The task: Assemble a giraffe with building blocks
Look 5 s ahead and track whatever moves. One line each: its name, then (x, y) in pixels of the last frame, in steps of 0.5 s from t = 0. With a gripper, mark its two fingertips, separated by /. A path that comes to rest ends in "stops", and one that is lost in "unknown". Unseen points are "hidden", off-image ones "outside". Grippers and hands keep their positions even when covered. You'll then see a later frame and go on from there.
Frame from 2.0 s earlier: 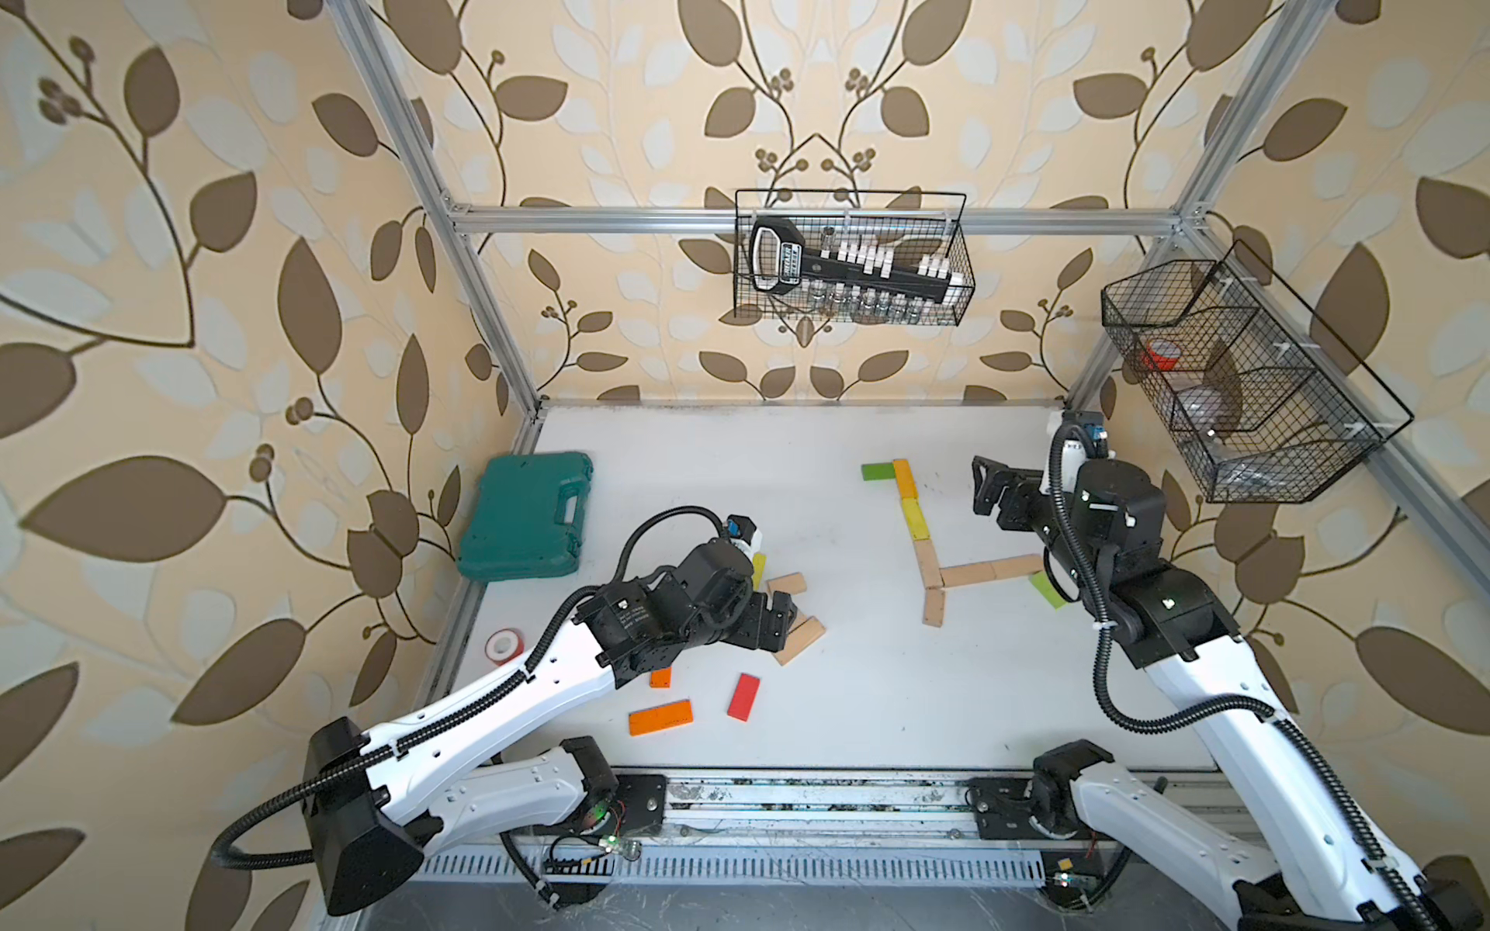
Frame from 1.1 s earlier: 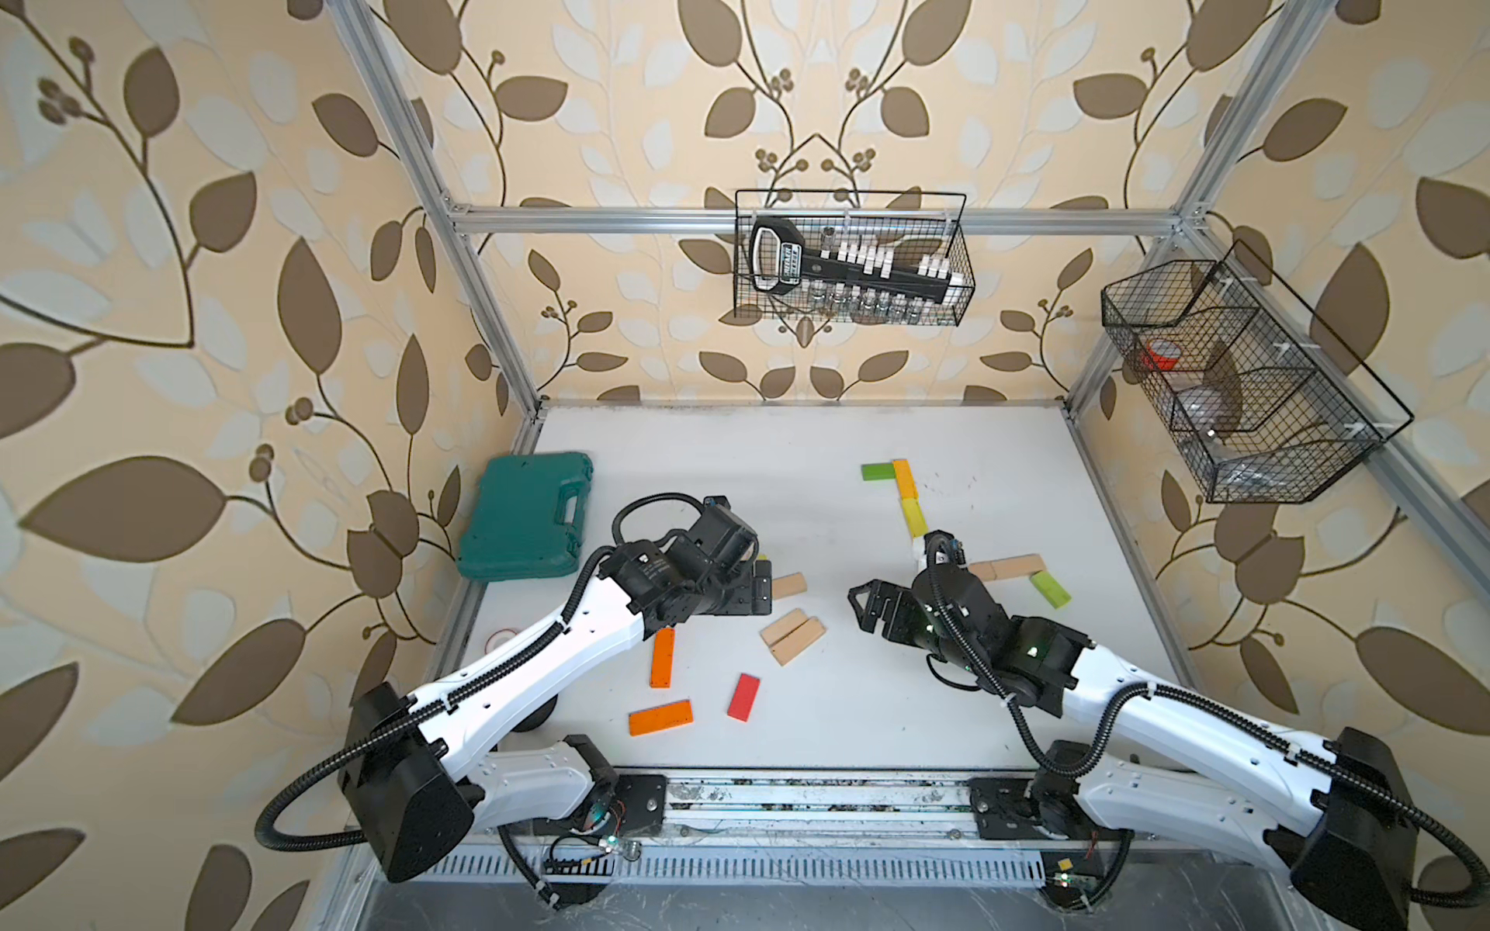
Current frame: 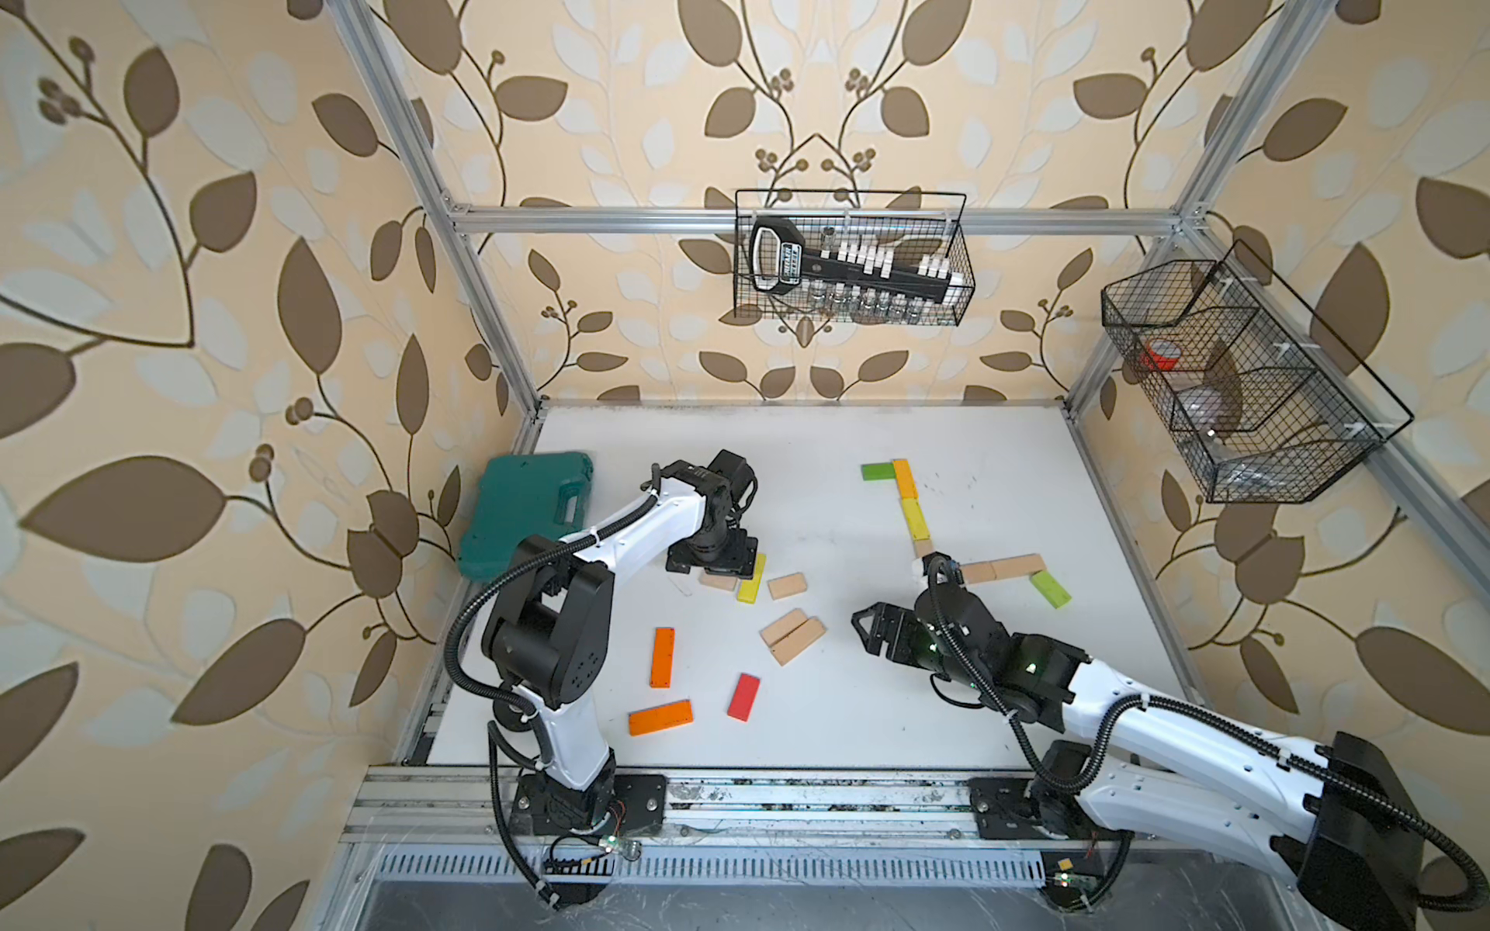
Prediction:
short wooden block: (719, 580) (719, 580) (714, 578) (716, 553) (721, 522) (726, 491) (732, 485) (733, 484) (733, 484) hidden (733, 484)
robot's left gripper: (691, 570)/(743, 575) (695, 570)/(741, 575) (696, 581)/(733, 586) (695, 564)/(727, 568) (716, 493)/(747, 495) (714, 495)/(743, 496) (722, 488)/(753, 487) (714, 476)/(758, 475) (689, 524)/(736, 525) (717, 592)/(752, 597) (730, 591)/(760, 597)
robot's right gripper: (854, 619)/(900, 631) (840, 629)/(884, 635) (835, 633)/(878, 637) (836, 634)/(877, 637) (830, 635)/(871, 634) (826, 639)/(869, 637) (825, 641)/(868, 638) (819, 630)/(862, 627) (807, 650)/(851, 636) (800, 670)/(846, 655) (807, 665)/(853, 652)

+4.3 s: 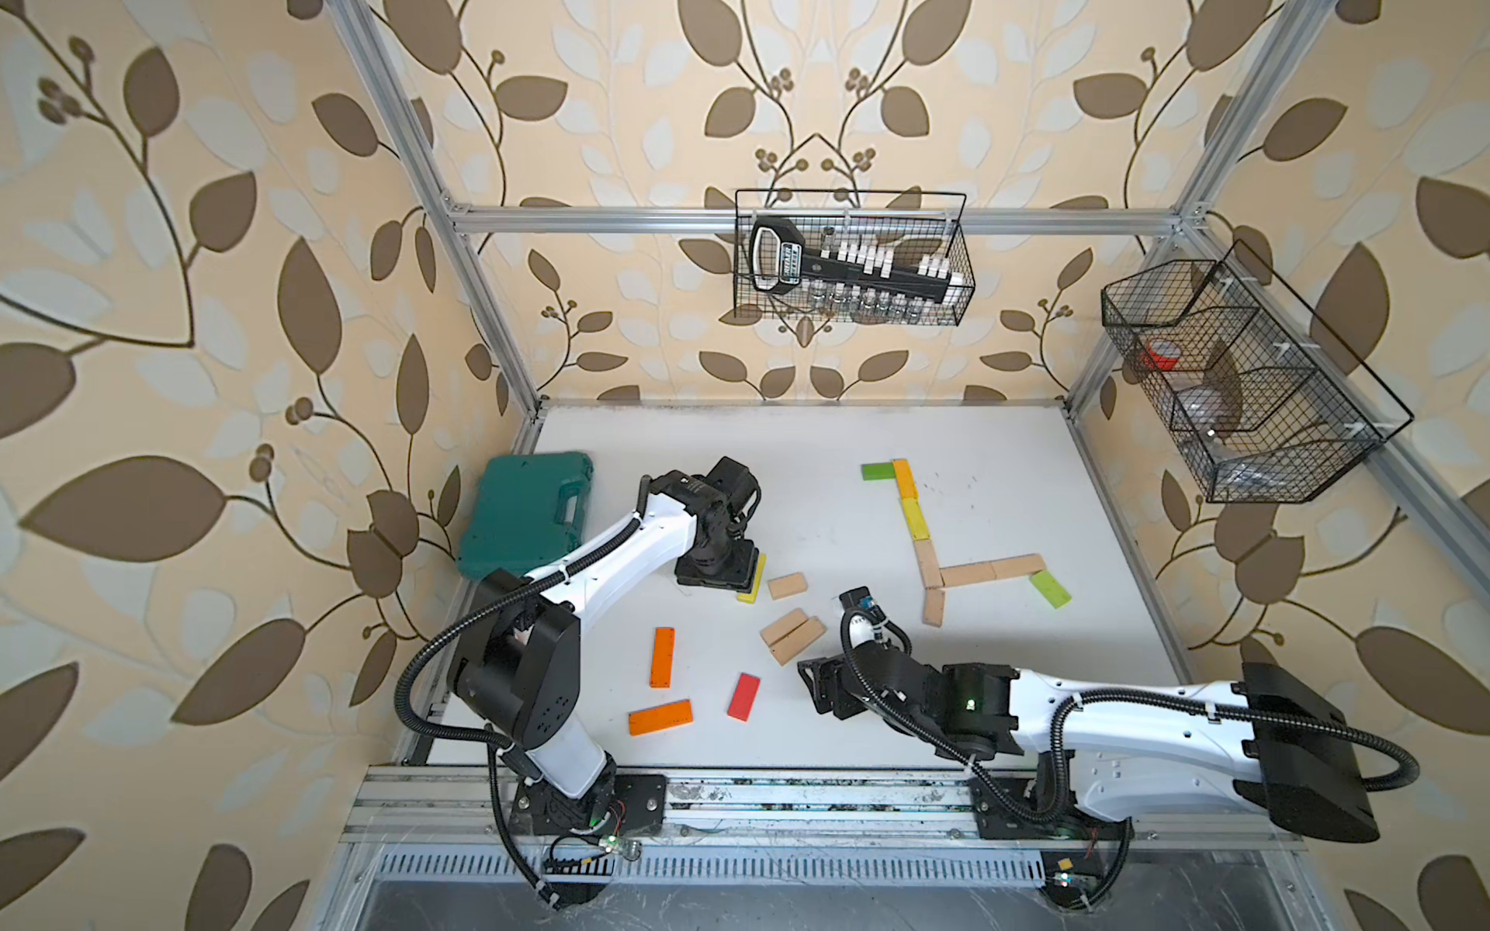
yellow block: (752, 575) hidden (752, 572) (760, 546) (757, 522) (758, 515) (755, 506) stops
robot's left gripper: (708, 582)/(747, 586) (726, 598)/(758, 604) (742, 582)/(763, 586) (752, 544)/(767, 546) (742, 532)/(777, 535) (750, 540)/(767, 541) (747, 522)/(763, 524) stops
robot's right gripper: (800, 667)/(845, 651) (804, 667)/(850, 653) (813, 667)/(858, 654) (823, 663)/(868, 650) (827, 659)/(870, 645) stops

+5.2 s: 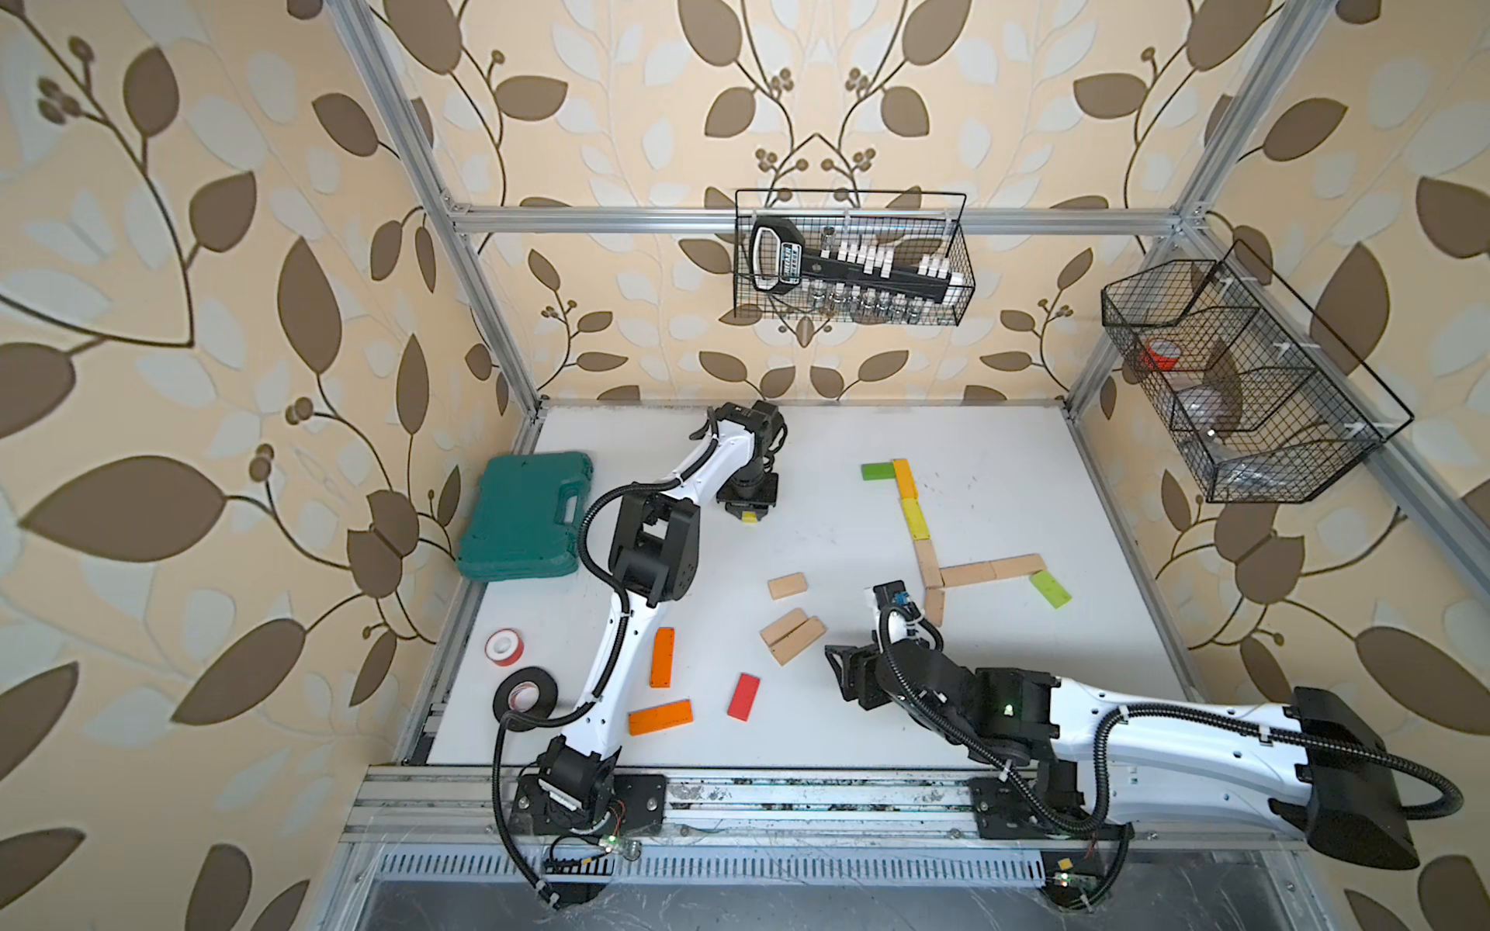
orange block: (661, 656) (661, 656) (661, 656) (661, 656) (661, 656) (665, 654) (672, 650) (716, 566) (736, 568) stops
robot's left gripper: (744, 516)/(760, 517) (740, 515)/(765, 516) (726, 476)/(765, 476) (663, 553)/(710, 552) (631, 660)/(683, 651) (641, 675)/(687, 663) (668, 661)/(682, 656) (712, 572)/(727, 570) (731, 577)/(746, 578) stops

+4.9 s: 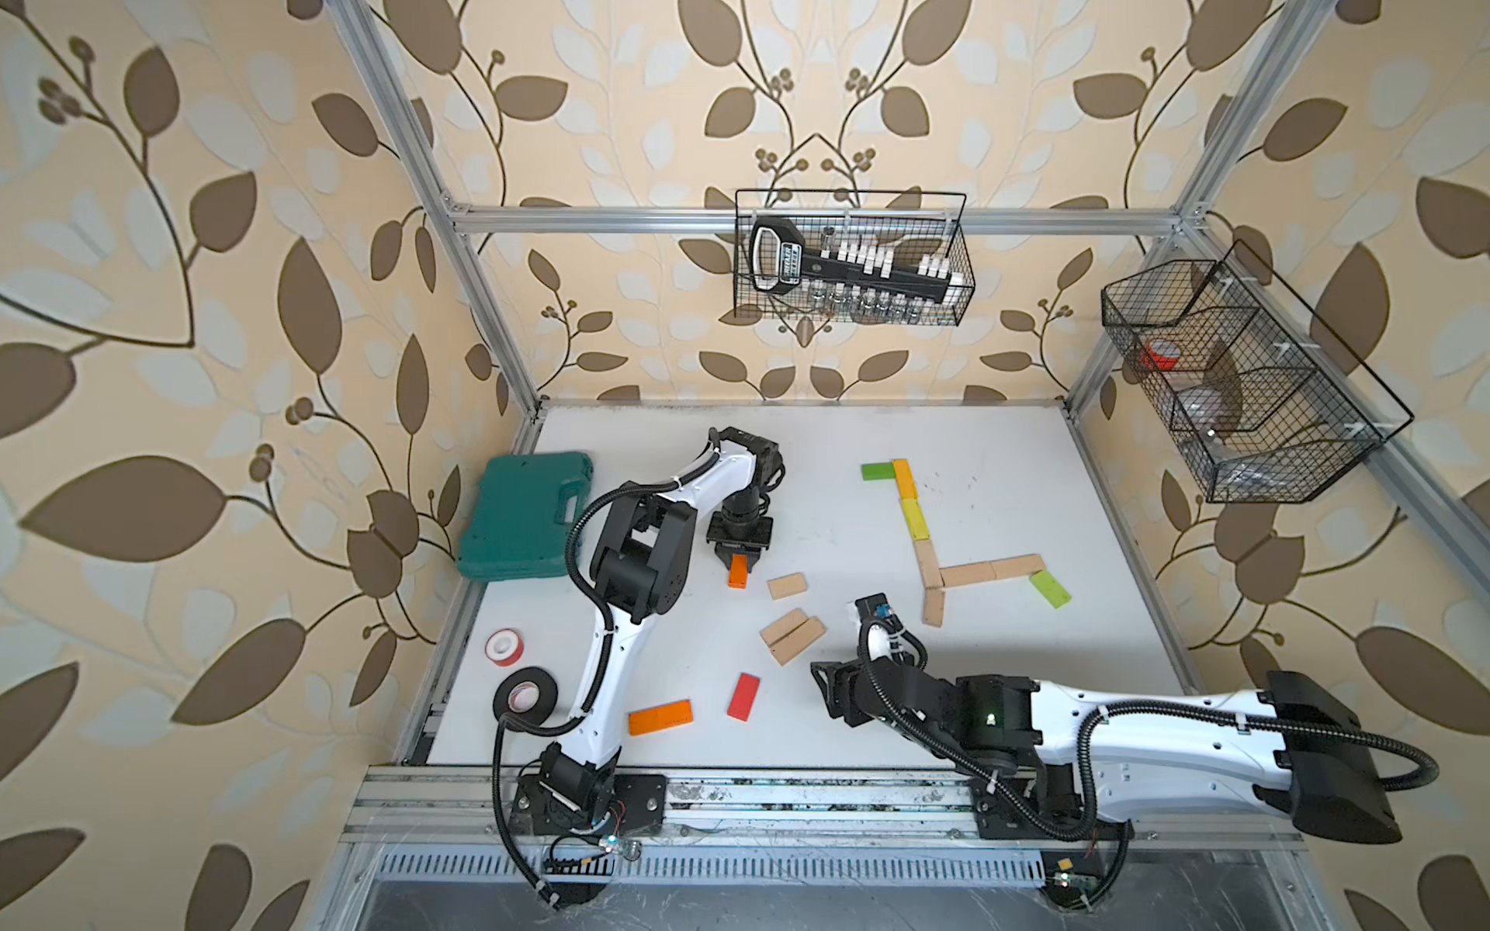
robot's left gripper: (734, 568)/(751, 571) (742, 552)/(758, 554) (741, 549)/(757, 551) (739, 547)/(757, 549) (737, 546)/(755, 548) (734, 544)/(761, 546) (724, 482)/(758, 484) (678, 526)/(717, 525) (736, 559)/(772, 570) (767, 564)/(796, 584) (774, 576)/(801, 597)
robot's right gripper: (813, 668)/(855, 654) (815, 668)/(857, 653) (815, 670)/(857, 654) (814, 671)/(857, 655) (814, 671)/(857, 655) (815, 670)/(857, 654) (819, 662)/(862, 648) (827, 653)/(870, 641) (822, 655)/(865, 644) (839, 660)/(881, 650) (844, 659)/(885, 650)

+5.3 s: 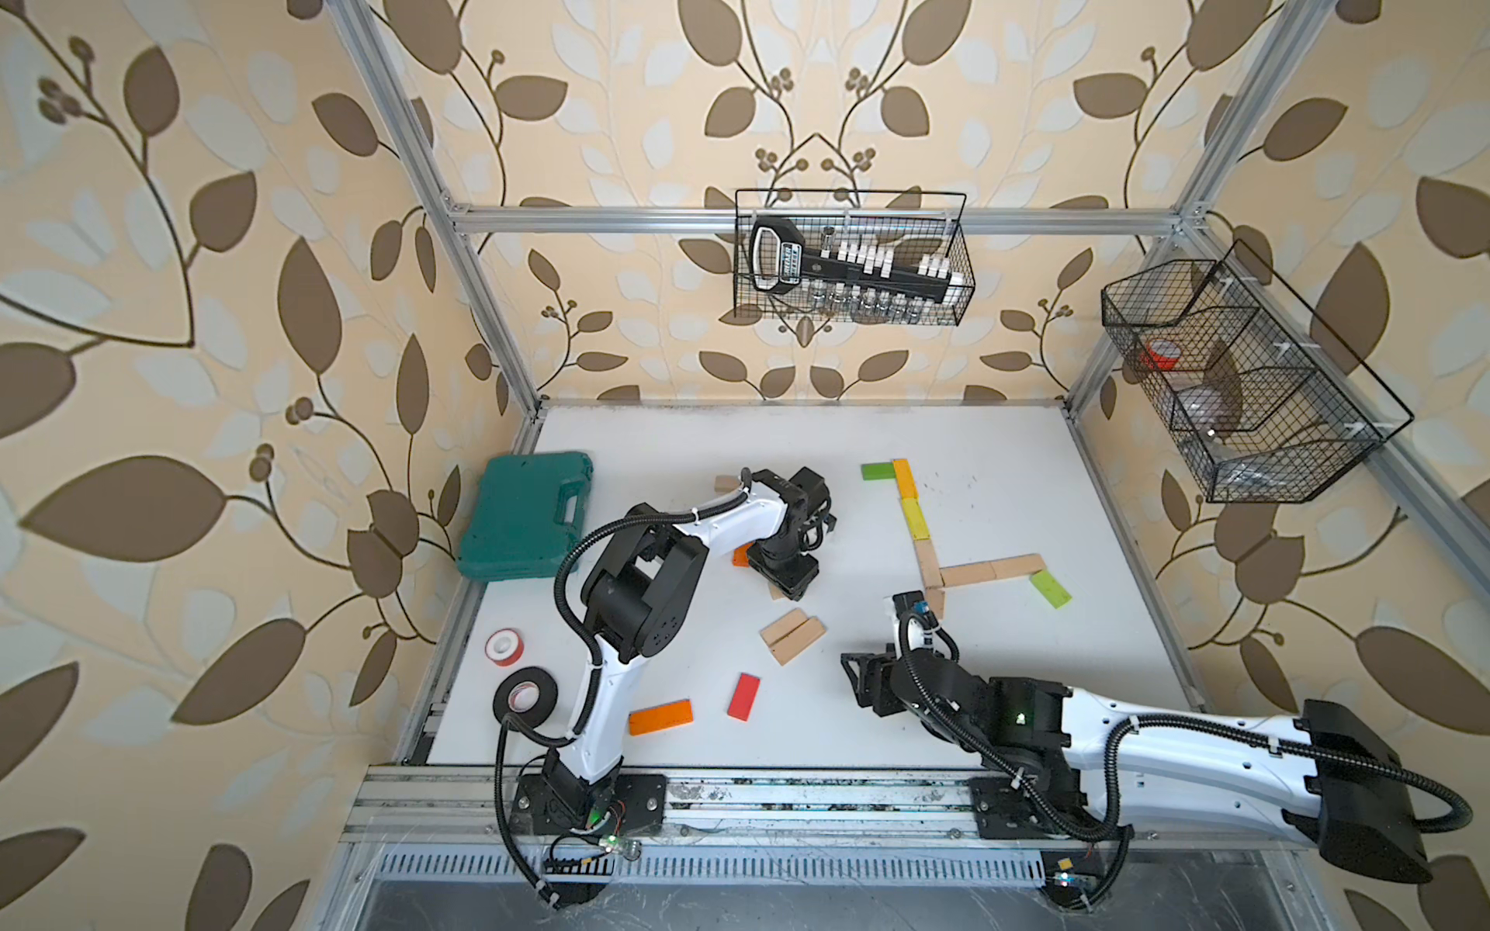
short wooden block: (787, 584) (764, 594) (751, 597) (738, 600) (736, 600) (736, 594) (736, 585) stops
robot's left gripper: (778, 580)/(801, 600) (759, 591)/(773, 600) (725, 604)/(741, 609) (729, 605)/(746, 608) (725, 599)/(753, 603) (730, 594)/(748, 597) (731, 585)/(747, 587) (728, 581)/(746, 583) (726, 579)/(749, 581) (718, 571)/(758, 575) (679, 526)/(734, 530)
robot's right gripper: (843, 659)/(884, 651) (845, 660)/(884, 654) (837, 656)/(876, 652) (840, 658)/(879, 654) (841, 658)/(880, 654) (841, 659)/(880, 655) (841, 659)/(880, 654) (841, 657)/(881, 653) (841, 658)/(881, 653) (840, 658)/(882, 653) (817, 641)/(867, 628)

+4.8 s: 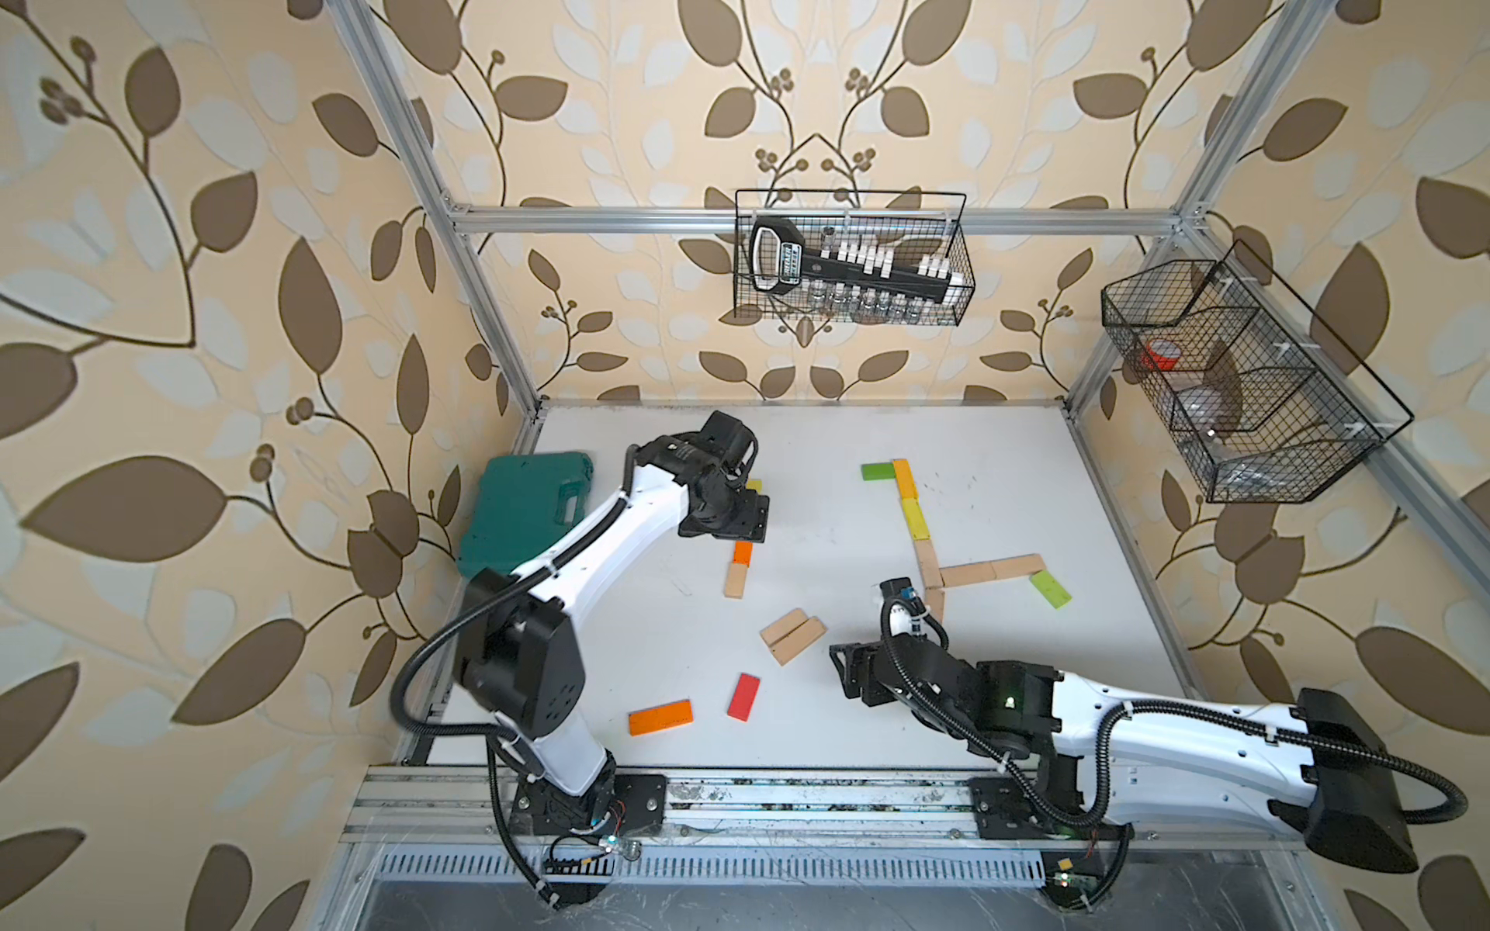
long wooden block: (782, 626) (782, 626) (782, 626) hidden hidden hidden (801, 594) stops
robot's left gripper: (711, 528)/(761, 531) (639, 562)/(699, 567) (625, 618)/(685, 614) (630, 637)/(688, 630) (628, 638)/(687, 630) (629, 636)/(687, 629) (632, 633)/(689, 626) (660, 623)/(714, 616) (690, 623)/(740, 616) stops
robot's right gripper: (832, 651)/(878, 642) (807, 639)/(860, 621) (776, 637)/(831, 607) (759, 640)/(811, 610) (759, 634)/(801, 611) (779, 603)/(818, 600) (776, 584)/(831, 592) (812, 590)/(837, 557) (823, 607)/(831, 572) (807, 602)/(814, 570) (789, 602)/(791, 592)

